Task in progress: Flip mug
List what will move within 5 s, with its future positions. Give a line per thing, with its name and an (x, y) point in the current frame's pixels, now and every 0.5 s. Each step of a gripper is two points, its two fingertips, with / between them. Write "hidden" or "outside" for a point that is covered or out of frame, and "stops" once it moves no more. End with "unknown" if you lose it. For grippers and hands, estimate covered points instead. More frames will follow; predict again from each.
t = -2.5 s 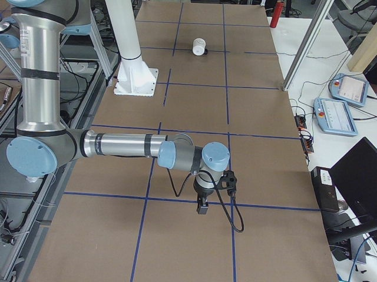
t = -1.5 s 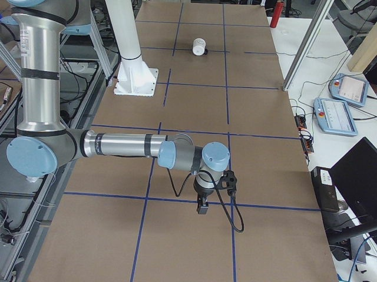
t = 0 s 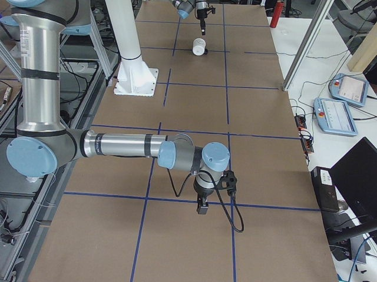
white mug with black handle: (200, 47) (200, 47) (200, 48) (199, 48) (197, 49) (197, 51) (199, 54) (204, 63) (205, 71) (199, 76) (196, 79)
right gripper: (204, 35)/(203, 33) (204, 39)/(204, 37) (204, 42)/(204, 41) (200, 45)/(200, 43) (196, 48)/(196, 46) (197, 50)/(197, 48) (199, 55)/(199, 52) (204, 66)/(204, 63) (205, 75)/(206, 73) (198, 81)/(199, 79) (196, 83)/(196, 81)

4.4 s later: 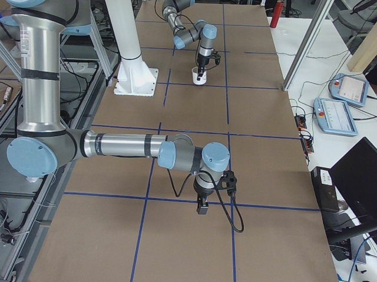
right gripper: (199, 80)/(199, 78) (196, 83)/(197, 81) (197, 81)/(197, 78) (203, 66)/(203, 63) (210, 39)/(210, 37) (214, 22)/(214, 19) outside outside outside outside outside

